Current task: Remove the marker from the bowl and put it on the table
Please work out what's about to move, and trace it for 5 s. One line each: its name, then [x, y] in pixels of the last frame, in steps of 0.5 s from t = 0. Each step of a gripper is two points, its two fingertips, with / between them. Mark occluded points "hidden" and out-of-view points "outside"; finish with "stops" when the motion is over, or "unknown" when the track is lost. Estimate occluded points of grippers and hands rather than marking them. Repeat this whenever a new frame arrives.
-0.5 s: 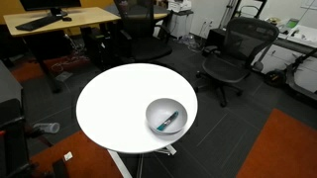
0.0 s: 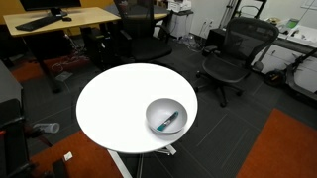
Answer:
gripper: outside outside/[9, 73] [94, 75]/[80, 65] [132, 80]/[114, 70] [148, 89]/[131, 78] [162, 99]/[145, 87] [170, 111]/[154, 99] [176, 119]/[161, 106] [178, 120]/[163, 107] [176, 122]/[161, 110] [174, 123]/[162, 114]

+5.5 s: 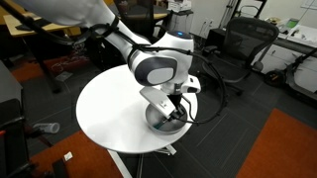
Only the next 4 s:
teal marker: [166, 120] [169, 111] [167, 99] [151, 80] [138, 76] [133, 84] [132, 92] [132, 93] [132, 95]
gripper: [170, 120]/[167, 118] [172, 116]/[169, 114] [177, 97]/[174, 95] [160, 76]/[157, 75] [140, 71]/[137, 71] [136, 81]/[133, 81] [136, 90]/[133, 89] [140, 90]/[132, 88] [147, 85]/[131, 83]

